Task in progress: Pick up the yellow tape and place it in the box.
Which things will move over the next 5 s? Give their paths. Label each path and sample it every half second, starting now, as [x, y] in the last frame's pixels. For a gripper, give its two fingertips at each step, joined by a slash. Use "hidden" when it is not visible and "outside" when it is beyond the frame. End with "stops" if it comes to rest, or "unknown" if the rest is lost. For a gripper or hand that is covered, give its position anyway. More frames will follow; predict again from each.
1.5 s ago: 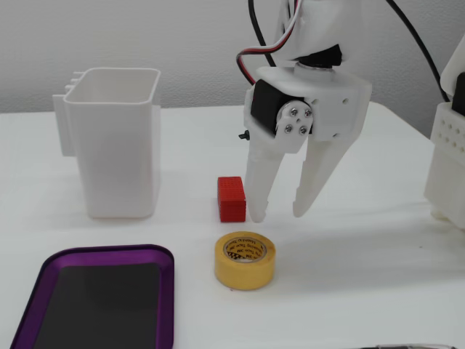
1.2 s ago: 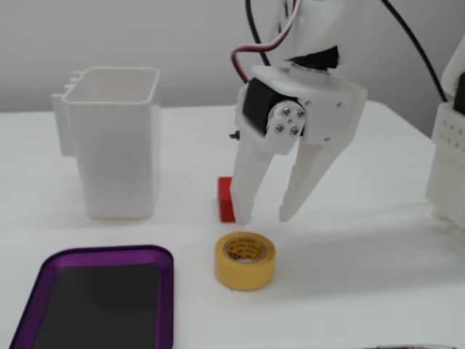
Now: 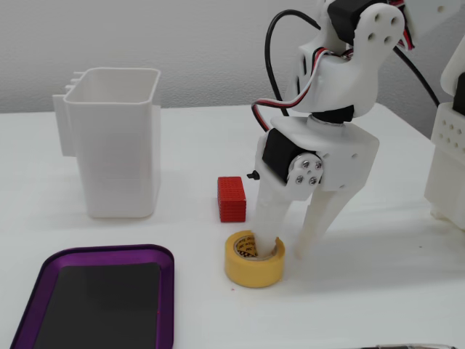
yellow tape roll: [254, 259] [235, 216] [129, 220] [121, 311] stops
white robot gripper: [264, 258]/[299, 257] [246, 221]/[266, 224] [142, 226]/[160, 239] [138, 292]/[166, 292] [159, 193]/[211, 197] [230, 111]/[276, 130] [281, 197]/[315, 214] [312, 223]/[326, 233] [317, 225]/[326, 234] stops

